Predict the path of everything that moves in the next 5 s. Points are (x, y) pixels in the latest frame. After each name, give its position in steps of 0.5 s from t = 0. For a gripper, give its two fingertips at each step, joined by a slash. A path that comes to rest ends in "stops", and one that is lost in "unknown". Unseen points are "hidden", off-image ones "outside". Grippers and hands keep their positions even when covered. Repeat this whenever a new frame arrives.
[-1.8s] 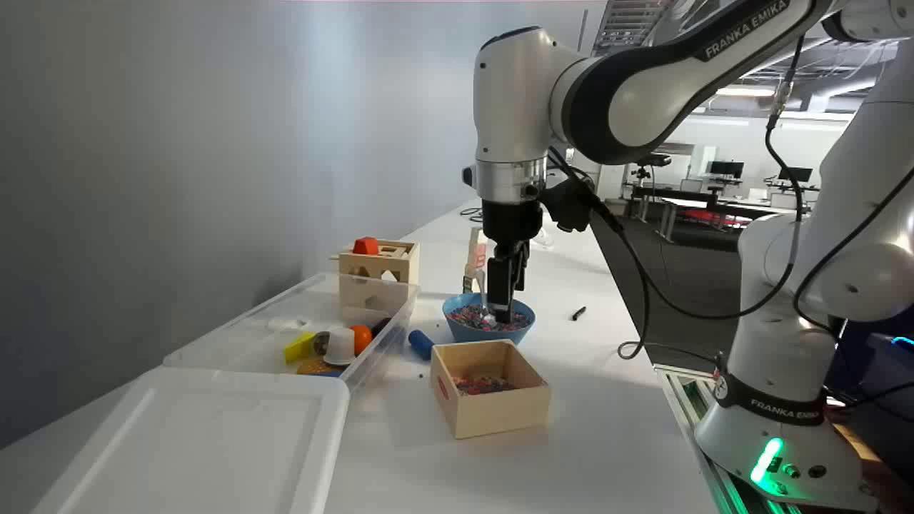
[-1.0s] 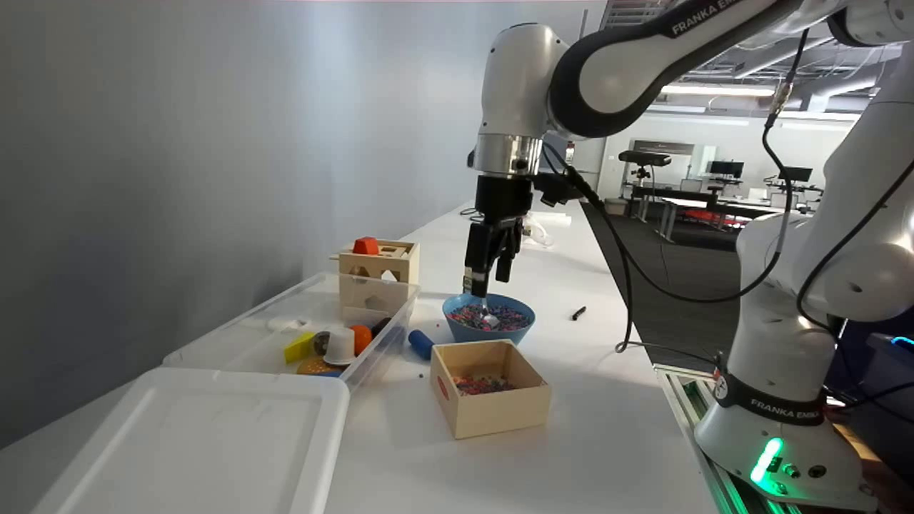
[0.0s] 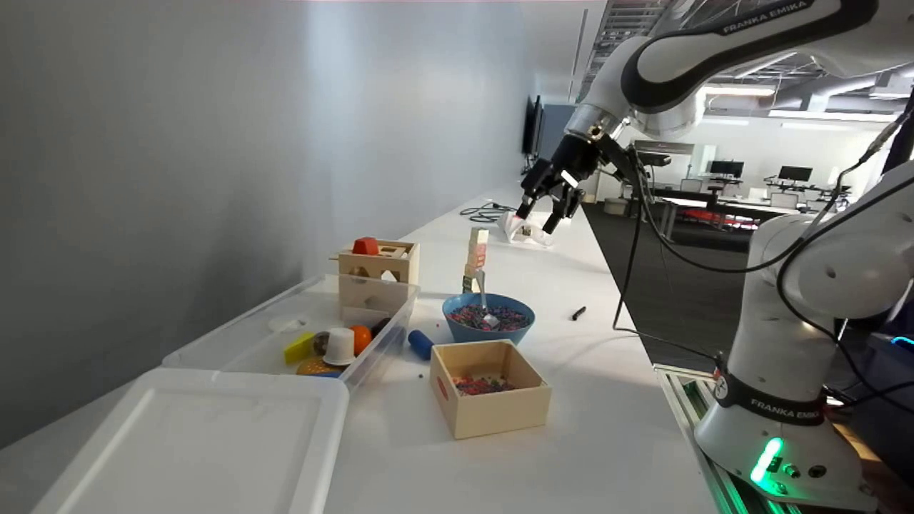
metal spoon: (484, 301) (484, 301) (484, 301) (484, 301) (484, 301) (484, 301) (484, 301) (484, 301) (485, 302) (488, 301) (503, 288)
gripper: (546, 232)/(522, 218) (550, 231)/(525, 217) (545, 242)/(525, 222) (546, 263)/(525, 245) (540, 269)/(517, 252) (534, 274)/(513, 255) (513, 280)/(491, 259) (496, 288)/(475, 270) (483, 283)/(474, 275) (477, 279)/(476, 278) (491, 264)/(490, 263)

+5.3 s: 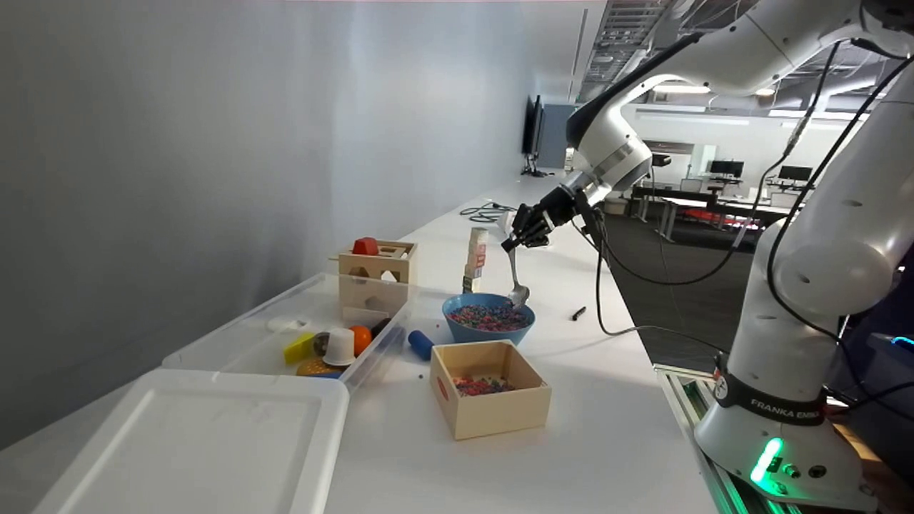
metal spoon: (516, 278) (532, 252) (534, 246) (533, 244) (522, 245) (491, 237) (489, 263) (499, 264) (505, 247) (505, 255) (500, 259)
small wooden letter blocks: (474, 263) (474, 263) (474, 263) (474, 263) (472, 264) (453, 277) (450, 283) stops
gripper: (506, 250)/(505, 249) (535, 221)/(534, 220) (549, 217)/(548, 216) (548, 219)/(547, 218) (543, 222)/(542, 221) (517, 208)/(516, 207) (498, 256)/(497, 255) (504, 237)/(503, 236) (513, 208)/(512, 207) (504, 206)/(504, 206) (501, 215)/(501, 215)

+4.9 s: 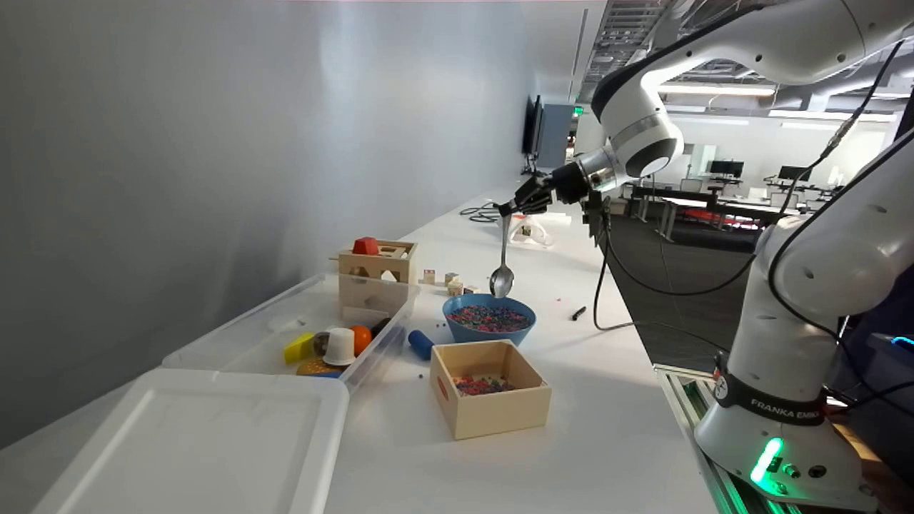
metal spoon: (503, 258) (492, 262) (488, 265) (487, 270) (478, 279) (472, 287) (470, 291) stops
gripper: (501, 214)/(500, 213) (490, 212)/(490, 211) (483, 214)/(483, 213) (484, 213)/(484, 213) (474, 230)/(474, 230) (470, 237)/(471, 237) (465, 243)/(465, 243) (467, 257)/(467, 256) (467, 267)/(468, 266) (465, 269)/(466, 268) (464, 260)/(464, 259)

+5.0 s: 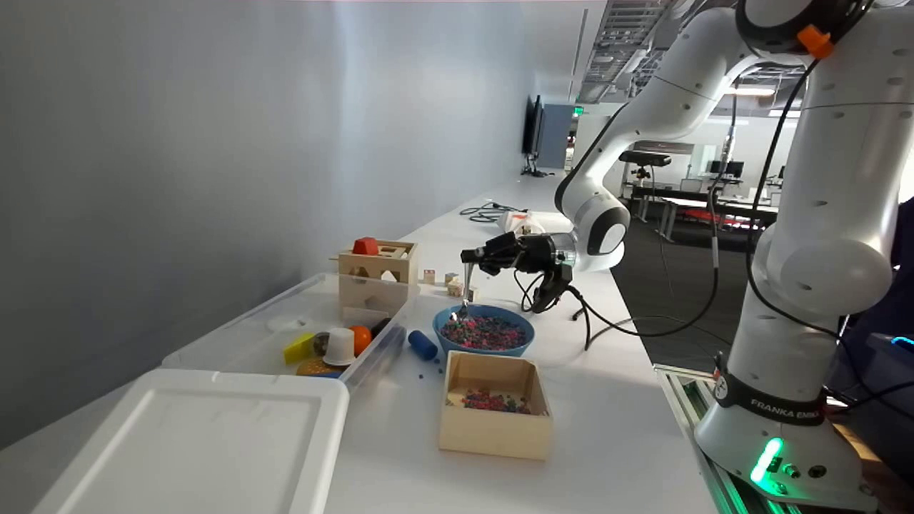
metal spoon: (466, 294) (469, 292) (472, 291) (469, 302) (467, 298) (467, 286) (473, 294) (478, 301) (480, 308) stops
gripper: (464, 260)/(464, 259) (465, 259)/(466, 258) (466, 250)/(467, 249) (460, 238)/(461, 237) (464, 222)/(466, 222) (468, 224)/(468, 224) (472, 238)/(472, 238) (472, 251)/(472, 250) (471, 266)/(472, 265) (470, 275)/(471, 274) (472, 279)/(473, 278)

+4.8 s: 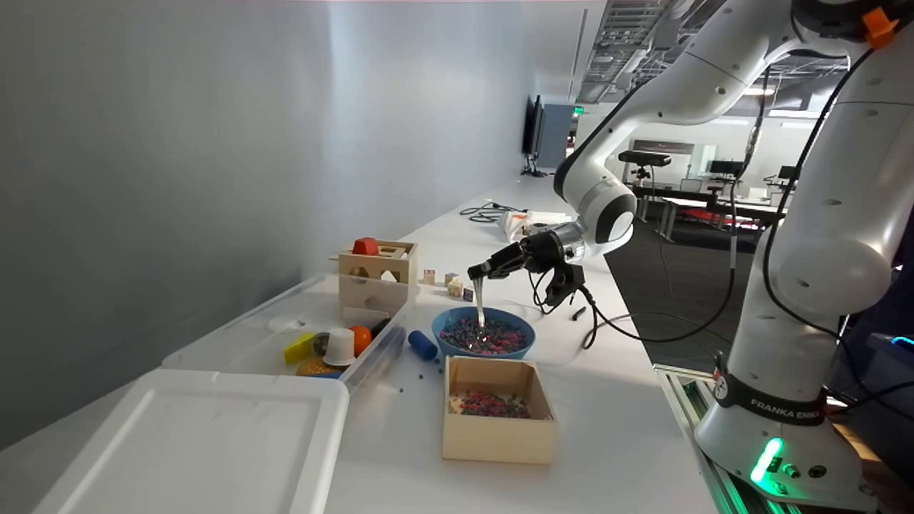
metal spoon: (480, 314) (481, 310) (482, 307) (481, 302) (477, 295) (473, 288) (467, 281) (464, 283) (469, 291) stops
gripper: (471, 277)/(472, 277) (474, 280)/(474, 279) (475, 273)/(476, 272) (477, 264)/(478, 263) (477, 254)/(478, 253) (472, 245)/(473, 244) (459, 232)/(460, 231) (453, 218)/(455, 217) (467, 215)/(469, 215) (466, 221)/(468, 220) (467, 228)/(468, 227)

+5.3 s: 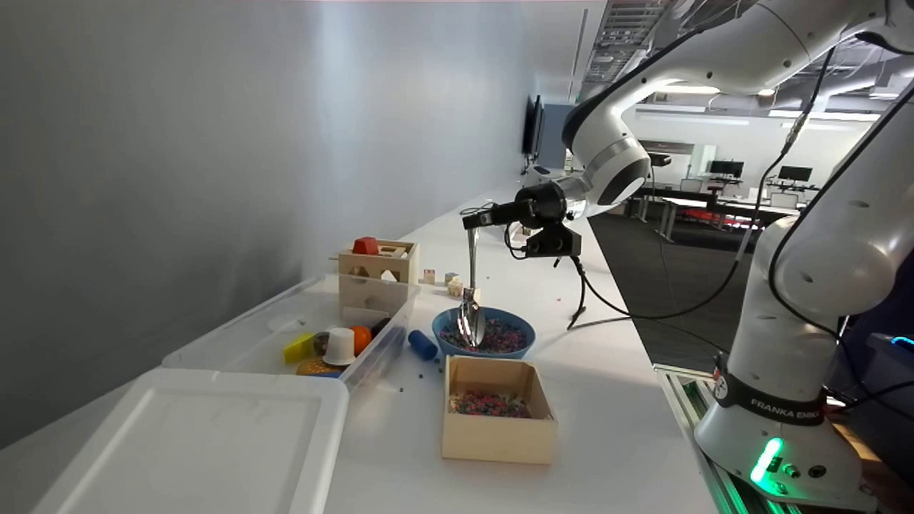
metal spoon: (473, 290) (474, 295) (476, 300) (476, 303) (473, 303) (469, 300) (467, 284) (462, 271) (457, 257) (461, 271) (457, 271)
gripper: (467, 227)/(468, 227) (466, 232)/(467, 231) (465, 254)/(465, 254) (464, 243)/(465, 243) (463, 240)/(464, 240) (457, 248)/(458, 248) (461, 229)/(462, 229) (464, 199)/(465, 199) (460, 188)/(461, 188) (460, 203)/(462, 203) (456, 203)/(457, 203)

